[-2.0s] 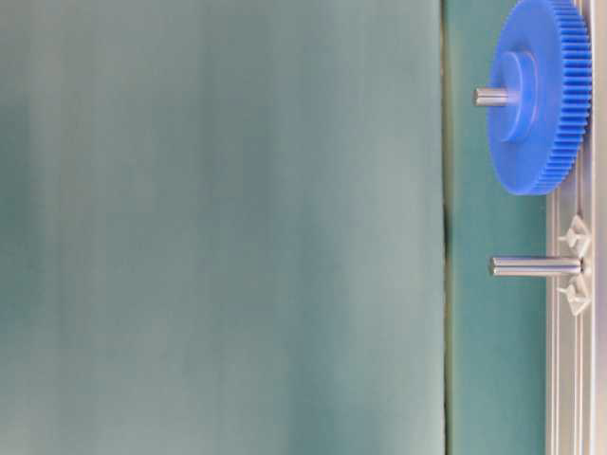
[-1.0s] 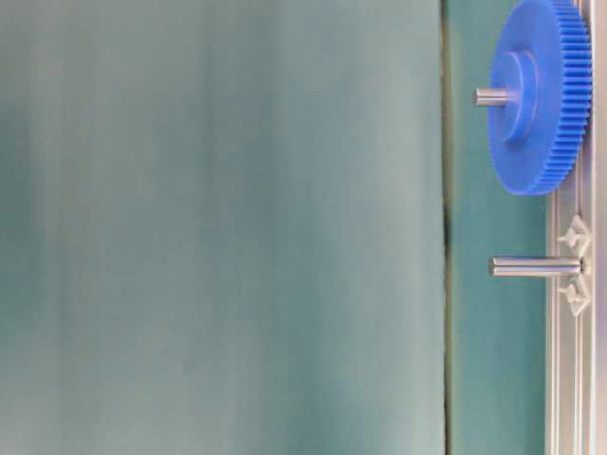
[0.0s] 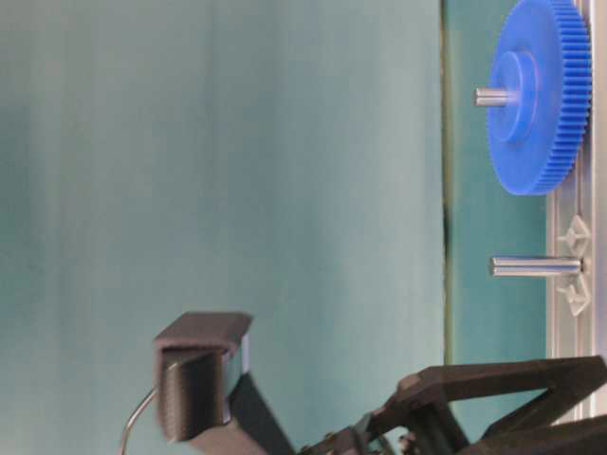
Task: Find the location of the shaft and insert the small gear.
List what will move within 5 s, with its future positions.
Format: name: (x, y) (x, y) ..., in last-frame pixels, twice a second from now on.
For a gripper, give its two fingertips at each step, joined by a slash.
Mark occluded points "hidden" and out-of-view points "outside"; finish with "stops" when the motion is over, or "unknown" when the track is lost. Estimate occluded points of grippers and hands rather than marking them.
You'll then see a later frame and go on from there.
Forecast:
small blue gear: hidden hidden hidden hidden hidden hidden (503, 293) (417, 249) (380, 257) (471, 274) (495, 246)
black robot gripper: (605, 419)/(605, 366) (605, 409)/(605, 370) outside outside outside outside (498, 296)/(470, 284) (404, 251)/(386, 247) (370, 258)/(355, 252) (465, 277)/(444, 266) (493, 244)/(468, 236)

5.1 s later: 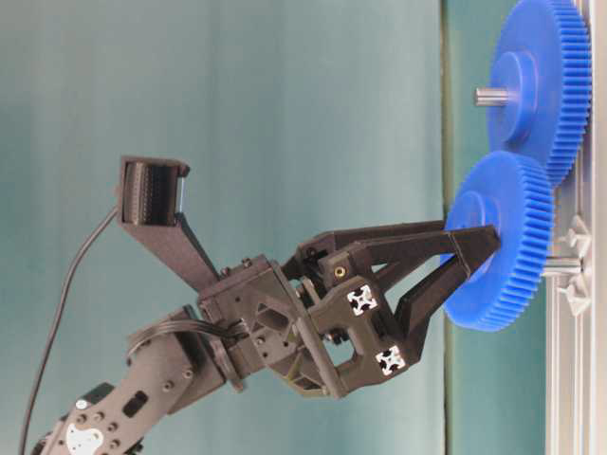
small blue gear: (499, 241) (497, 249) (496, 261) (489, 266) (487, 267) (519, 267) (535, 266) stops
black robot gripper: (498, 238)/(472, 230) (494, 248)/(470, 240) (493, 264)/(469, 251) (486, 271)/(464, 258) (485, 272)/(463, 260) (490, 311)/(461, 295) (436, 321)/(407, 304) (358, 310)/(334, 293) outside outside outside

